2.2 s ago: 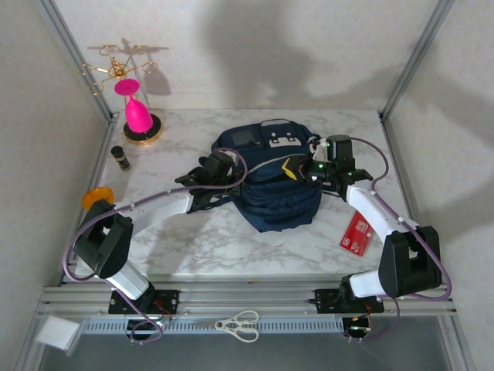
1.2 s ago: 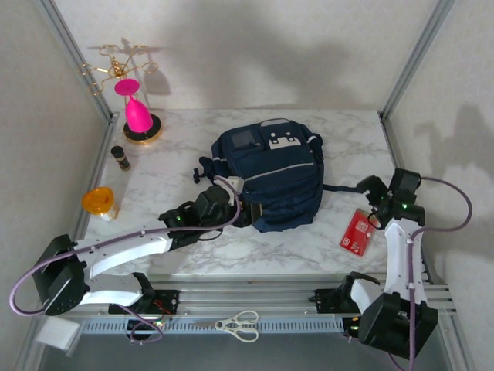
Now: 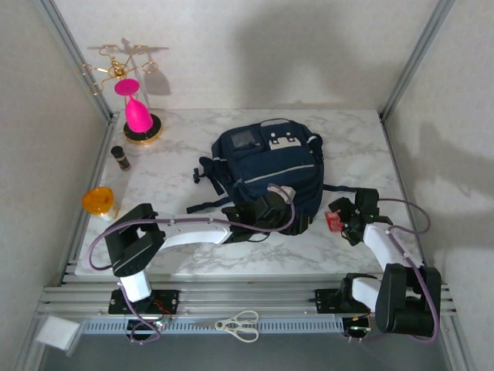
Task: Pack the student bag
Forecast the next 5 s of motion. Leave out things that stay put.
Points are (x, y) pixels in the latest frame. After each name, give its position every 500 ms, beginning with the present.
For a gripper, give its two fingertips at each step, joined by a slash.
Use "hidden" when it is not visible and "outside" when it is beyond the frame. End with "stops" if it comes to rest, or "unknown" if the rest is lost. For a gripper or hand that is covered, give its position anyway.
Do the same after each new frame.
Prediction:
navy blue backpack: (269, 172) (269, 170) (269, 169) (269, 168) (269, 166) (269, 163) (268, 163) (268, 162) (265, 160) (262, 157) (261, 156)
flat red packet: (347, 221) (348, 216) (347, 214) (347, 211) (348, 209) (349, 209) (348, 209) (343, 205) (339, 203) (335, 204) (330, 202)
robot's left gripper: (288, 216)/(306, 220) (307, 215)/(325, 220) (313, 226)/(332, 226) (313, 230)/(331, 227) (326, 215)/(342, 214) (330, 215)/(339, 215) (329, 216)/(335, 216) (328, 215)/(333, 215) (322, 214)/(327, 214) (316, 211)/(319, 211) (312, 210)/(315, 210)
robot's right gripper: (335, 209)/(348, 232) (354, 194)/(369, 216) (351, 190)/(366, 211) (339, 208)/(354, 229) (350, 207)/(361, 226) (352, 212)/(360, 226) (346, 206)/(353, 219) (346, 198)/(353, 210) (342, 201)/(349, 214) (331, 202)/(339, 213) (330, 203)/(335, 210)

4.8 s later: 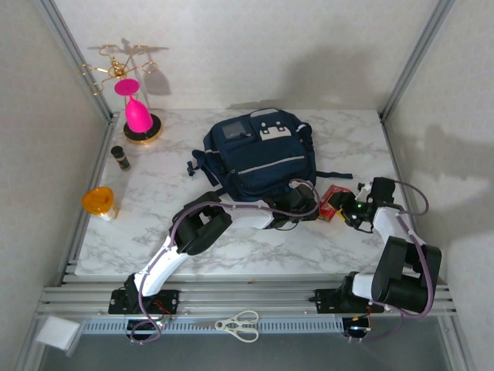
flat red packet: (332, 203) (327, 199) (325, 196) (333, 192) (310, 193) (279, 194) (277, 218) (279, 236) (281, 235) (283, 234) (284, 232)
robot's left gripper: (313, 210)/(316, 210) (311, 210)/(313, 210) (310, 210)/(314, 210) (295, 211)/(303, 210) (273, 184)/(283, 184) (231, 161)/(241, 159) (225, 177)/(236, 175) (252, 230)/(265, 229) (254, 241)/(263, 240) (257, 237)/(262, 236) (258, 236)/(259, 236)
robot's right gripper: (328, 202)/(336, 212) (331, 205)/(334, 208) (333, 202)/(334, 203) (340, 193)/(340, 193) (312, 186)/(313, 186) (266, 155)/(266, 155) (284, 168)/(287, 170) (292, 226)/(311, 235) (292, 229)/(314, 241) (291, 230)/(313, 241) (289, 219)/(308, 229)

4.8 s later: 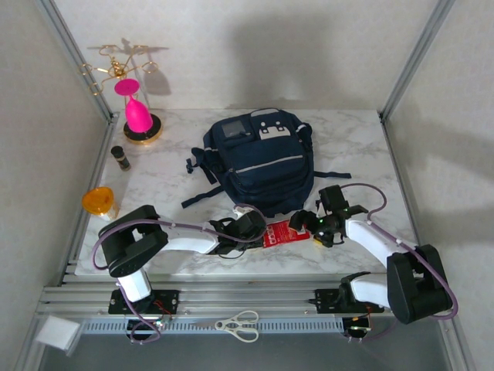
flat red packet: (284, 233) (283, 230) (283, 230) (281, 228) (279, 225) (283, 217) (299, 201) (315, 186) (325, 176) (326, 175) (319, 177)
robot's left gripper: (258, 236)/(260, 236) (258, 235)/(258, 235) (258, 235)/(258, 235) (255, 233)/(256, 233) (255, 233)/(255, 233) (250, 227)/(255, 227) (256, 173)/(271, 181) (257, 164)/(271, 177) (261, 162)/(268, 169) (262, 163)/(269, 171) (268, 166)/(268, 166)
robot's right gripper: (292, 227)/(313, 239) (292, 215)/(311, 225) (288, 219)/(307, 228) (286, 214)/(302, 221) (287, 218)/(292, 221) (301, 213)/(301, 213) (333, 186)/(333, 187) (342, 179)/(342, 179) (342, 177)/(342, 177) (342, 177)/(342, 177) (338, 178)/(338, 179)

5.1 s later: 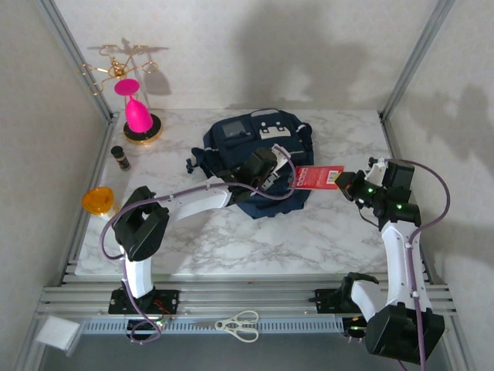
flat red packet: (317, 177) (288, 172) (269, 166) (270, 168) (263, 168) (263, 170) (263, 171) hidden hidden hidden hidden
robot's left gripper: (269, 162)/(269, 162) (267, 151)/(267, 152) (261, 142)/(262, 142) (252, 147)/(252, 147) (243, 147)/(243, 147) (240, 154)/(240, 154) (231, 159)/(231, 159) (227, 157)/(228, 156) (222, 159)/(225, 158) (215, 156)/(220, 154) (212, 160)/(218, 156)
robot's right gripper: (334, 179)/(334, 179) (307, 173)/(308, 173) (283, 156)/(286, 161) (292, 161)/(298, 168) (283, 169)/(285, 170) (278, 154)/(281, 156) (278, 172)/(283, 174) (274, 160)/(280, 162) (269, 175)/(274, 177) (266, 166)/(271, 167) (242, 185)/(255, 189)

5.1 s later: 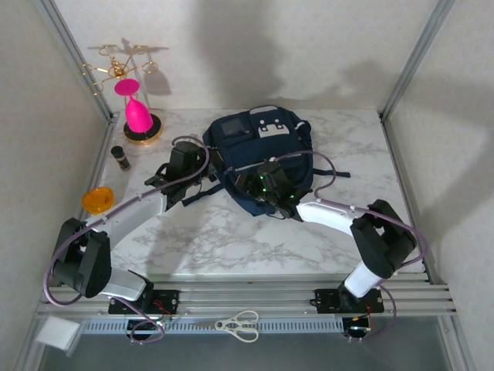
navy blue backpack: (259, 159) (261, 160) (270, 164) (278, 168) (278, 168) (278, 168) (278, 168) (277, 168) (271, 164) (263, 160) (263, 161)
robot's left gripper: (211, 160)/(218, 157) (209, 161)/(216, 157) (214, 170)/(222, 165) (236, 185)/(246, 180) (237, 183)/(246, 178) (239, 184)/(249, 179) (243, 184)/(252, 178) (253, 183)/(258, 178) (243, 171)/(243, 171) (232, 174)/(237, 168) (240, 174)/(244, 168)
robot's right gripper: (240, 182)/(254, 189) (255, 171)/(257, 173) (297, 177)/(300, 180) (277, 195)/(290, 199) (267, 193)/(278, 195) (269, 196)/(277, 198) (273, 198)/(274, 199) (274, 195)/(275, 195) (292, 197)/(293, 197) (270, 198)/(277, 199) (248, 193)/(258, 196)

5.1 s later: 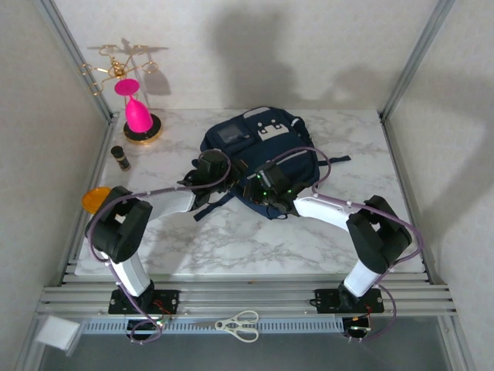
navy blue backpack: (262, 161) (262, 161) (265, 159) (268, 160) (269, 162) (262, 165) (256, 167) (254, 167) (252, 165) (249, 163) (247, 162)
robot's left gripper: (242, 173)/(246, 167) (246, 171)/(247, 170) (247, 167)/(247, 166) (249, 170)/(254, 164) (262, 174)/(263, 174) (239, 174)/(239, 174) (220, 174)/(228, 164) (248, 190)/(251, 182) (248, 179)/(248, 179) (235, 174)/(235, 174) (232, 168)/(232, 167)
robot's right gripper: (248, 193)/(258, 196) (249, 190)/(255, 193) (261, 187)/(261, 187) (276, 189)/(276, 189) (280, 190)/(281, 190) (288, 187)/(289, 187) (267, 191)/(267, 191) (266, 191)/(266, 191) (267, 189)/(268, 189) (278, 180)/(279, 180) (280, 172)/(280, 172)

